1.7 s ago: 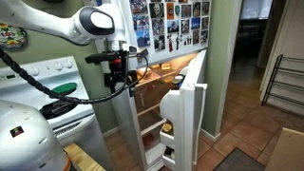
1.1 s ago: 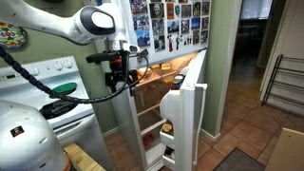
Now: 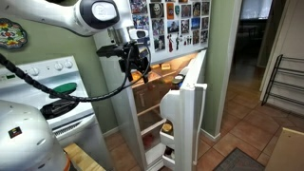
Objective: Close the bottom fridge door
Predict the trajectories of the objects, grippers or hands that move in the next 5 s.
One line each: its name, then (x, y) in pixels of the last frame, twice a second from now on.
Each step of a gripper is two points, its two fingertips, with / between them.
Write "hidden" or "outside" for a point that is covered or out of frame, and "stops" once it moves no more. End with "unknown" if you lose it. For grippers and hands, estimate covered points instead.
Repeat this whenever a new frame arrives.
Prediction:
white bottom fridge door: (187, 117) (187, 117) (187, 117) (187, 117) (187, 117) (187, 117) (187, 117) (185, 117) (180, 116) (175, 114) (172, 112)
gripper: (147, 82)/(133, 81) (160, 75)/(146, 74) (169, 74)/(155, 71) (171, 72)/(157, 69) (184, 71)/(169, 68) (194, 77)/(179, 72) (199, 80)/(184, 74) (196, 83)/(180, 77) (179, 84)/(163, 75) (159, 78)/(145, 67) (163, 78)/(149, 66)

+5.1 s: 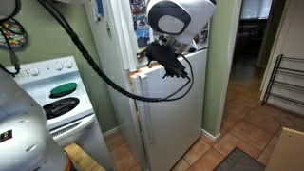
gripper: (163, 78)/(149, 66) (149, 78)/(136, 65) (144, 80)/(133, 67) (143, 87)/(136, 74) (145, 89)/(142, 76) (147, 88)/(145, 75) (147, 87)/(145, 75) (145, 85)/(143, 73) (159, 86)/(155, 74) (166, 90)/(158, 77) (161, 88)/(148, 77)

